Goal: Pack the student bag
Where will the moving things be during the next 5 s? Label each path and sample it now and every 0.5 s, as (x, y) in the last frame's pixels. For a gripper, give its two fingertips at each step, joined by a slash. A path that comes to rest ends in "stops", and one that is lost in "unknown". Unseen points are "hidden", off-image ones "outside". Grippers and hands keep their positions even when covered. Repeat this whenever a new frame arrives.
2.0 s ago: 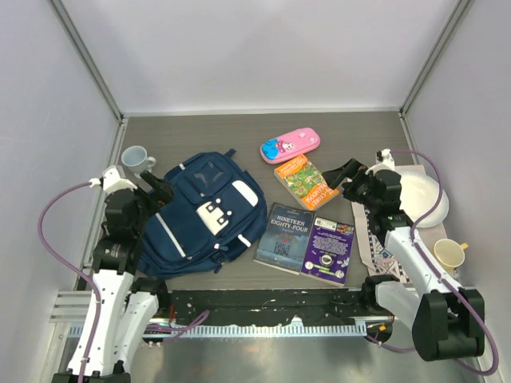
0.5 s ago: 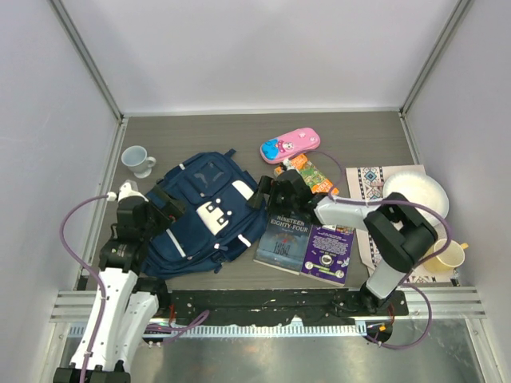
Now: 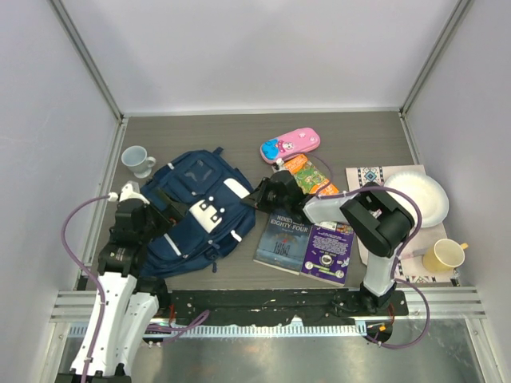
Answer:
navy blue backpack: (195, 213) (223, 205) (265, 188) (262, 181) (257, 176) (252, 178) (246, 180) (244, 181) (242, 182) (234, 185) (229, 189)
orange and green book: (307, 182) (308, 182) (323, 185) stops
robot's left gripper: (167, 221)/(186, 205) (169, 210)/(190, 198) (185, 212)/(208, 206) (217, 232)/(241, 237) (231, 245)/(253, 251) (228, 245)/(249, 247) (238, 241)/(256, 242) (243, 236)/(254, 237) (245, 233)/(245, 233) (227, 241)/(227, 241) (239, 251)/(239, 251)
robot's right gripper: (244, 204)/(246, 205) (278, 198)/(283, 200) (318, 202)/(321, 206) (312, 186)/(316, 191) (303, 179)/(307, 184) (295, 180)/(299, 184) (292, 179)/(296, 183) (292, 180)/(296, 184) (292, 179)/(296, 184) (294, 167)/(298, 171) (276, 159)/(280, 163)

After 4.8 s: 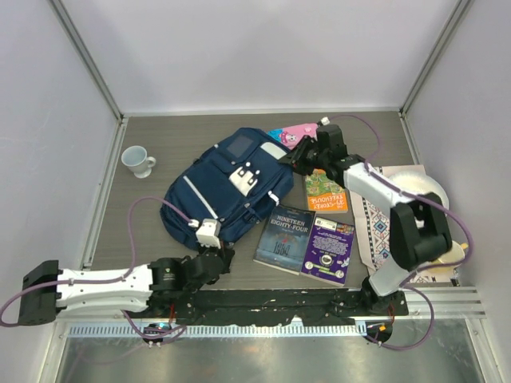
navy blue backpack: (228, 187) (229, 195) (231, 195) (235, 194) (237, 192) (238, 190) (240, 190) (244, 192) (246, 191) (243, 186) (250, 184)
robot's left gripper: (233, 251)/(233, 251) (251, 250)/(251, 250) (255, 246)/(255, 246) (263, 242)/(263, 242) (261, 240)/(261, 240) (236, 249)/(236, 249) (235, 250)/(235, 250) (250, 245)/(250, 246) (257, 247)/(257, 247) (247, 241)/(247, 241) (223, 240)/(223, 240)
robot's right gripper: (281, 161)/(285, 165) (282, 145)/(299, 155) (293, 189)/(308, 201) (267, 213)/(280, 224) (266, 215)/(267, 216) (277, 191)/(279, 192) (279, 189)/(294, 197) (273, 221)/(285, 230) (264, 228)/(271, 236) (261, 220)/(261, 221) (277, 206)/(278, 206)

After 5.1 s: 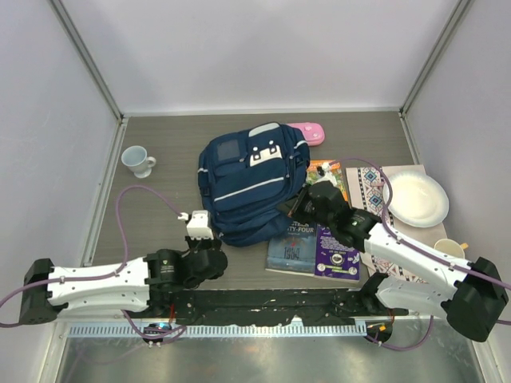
navy blue backpack: (252, 184) (257, 180) (258, 186) (259, 188) (260, 187) (260, 187) (261, 185) (256, 184) (245, 182) (238, 183) (237, 183)
robot's left gripper: (219, 240)/(219, 240) (205, 223)/(205, 223) (214, 227)/(214, 227) (223, 228)/(223, 228) (225, 226)/(225, 226) (224, 224)/(224, 224) (211, 221)/(211, 221) (181, 213)/(207, 206) (150, 207)/(175, 192) (132, 199)/(155, 183) (135, 182)/(158, 172)
robot's right gripper: (280, 206)/(280, 206) (288, 201)/(289, 201) (284, 195)/(300, 205) (260, 225)/(272, 238) (252, 226)/(260, 243) (260, 233)/(260, 233) (261, 226)/(262, 227) (248, 226)/(249, 226) (211, 223)/(212, 224) (202, 230)/(219, 236) (264, 178)/(280, 188)

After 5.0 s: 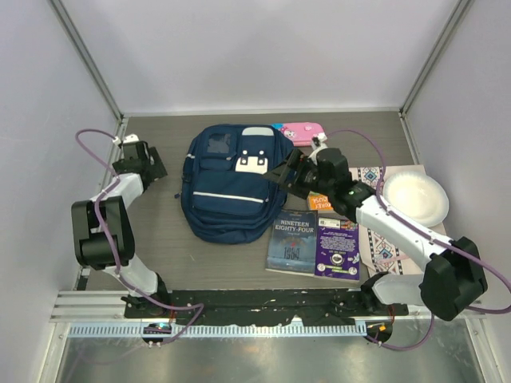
navy blue backpack: (237, 183) (237, 183) (237, 183) (237, 183) (237, 183) (236, 184) (237, 185) (237, 185) (237, 185) (236, 185) (226, 183)
pink pencil case: (294, 135) (294, 135) (294, 135) (294, 135) (294, 135) (296, 135) (305, 140) (318, 147) stops
robot's left gripper: (135, 183)/(159, 172) (137, 174)/(160, 165) (139, 167)/(161, 158) (143, 167)/(164, 158) (146, 169)/(167, 157) (148, 169)/(170, 158) (148, 165)/(170, 153) (153, 169)/(176, 158) (167, 188)/(191, 179) (176, 204)/(201, 195) (173, 205)/(198, 197)
robot's right gripper: (262, 178)/(279, 188) (275, 181)/(291, 193) (282, 173)/(298, 186) (296, 139)/(312, 152) (294, 114)/(312, 124) (278, 123)/(300, 122) (289, 128)/(311, 129) (311, 135)/(334, 137) (301, 135)/(324, 141) (266, 190)/(286, 198) (264, 183)/(265, 183)

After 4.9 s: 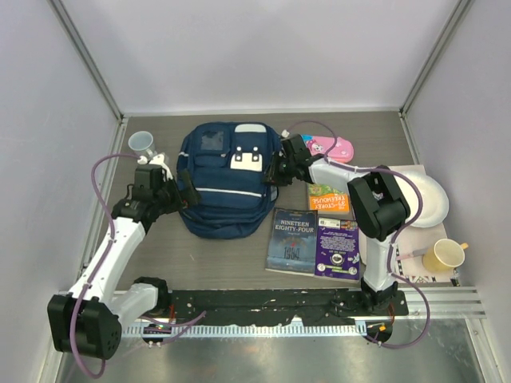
navy blue backpack: (228, 180) (221, 194) (214, 207) (212, 207) (211, 207) (211, 207) (211, 207) (204, 204) (198, 201) stops
robot's left gripper: (175, 205)/(200, 197) (163, 202)/(190, 194) (175, 199)/(201, 199) (206, 203)/(230, 209) (257, 220)/(280, 228) (265, 230)/(288, 234) (269, 231)/(291, 233) (255, 227)/(279, 231) (252, 224)/(277, 229) (262, 229)/(285, 234) (271, 233)/(293, 237)
robot's right gripper: (262, 183)/(267, 184) (258, 191)/(260, 191) (248, 196)/(263, 193) (289, 169)/(309, 175) (309, 215)/(325, 222) (306, 231)/(318, 237) (304, 236)/(315, 241) stops

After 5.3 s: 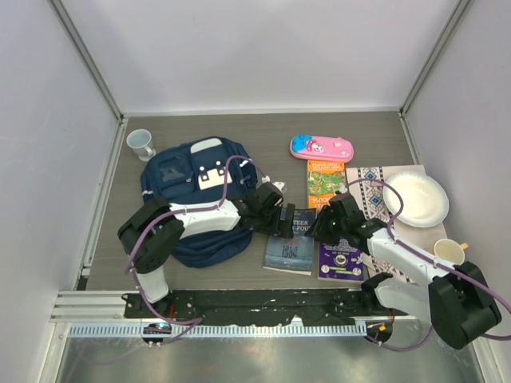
blue Nineteen Eighty-Four book: (290, 241) (289, 238) (288, 236) (286, 229) (282, 222) (273, 220) (262, 220) (259, 222) (259, 221) (266, 209) (272, 195)
robot's left gripper: (271, 233)/(293, 237) (270, 232)/(292, 236) (265, 216)/(290, 222) (249, 204)/(274, 207) (259, 208)/(282, 210) (249, 197)/(270, 195) (226, 205)/(249, 202) (236, 217)/(258, 213) (247, 214)/(257, 212) (260, 207)/(263, 206) (262, 166)/(266, 166)
robot's right gripper: (305, 234)/(313, 238) (308, 237)/(309, 238) (306, 229)/(308, 230) (304, 220)/(306, 221) (301, 213)/(303, 214) (290, 208)/(291, 209) (279, 213)/(280, 214) (274, 221)/(276, 222) (272, 220)/(273, 221) (279, 201)/(295, 206) (287, 193)/(302, 201)

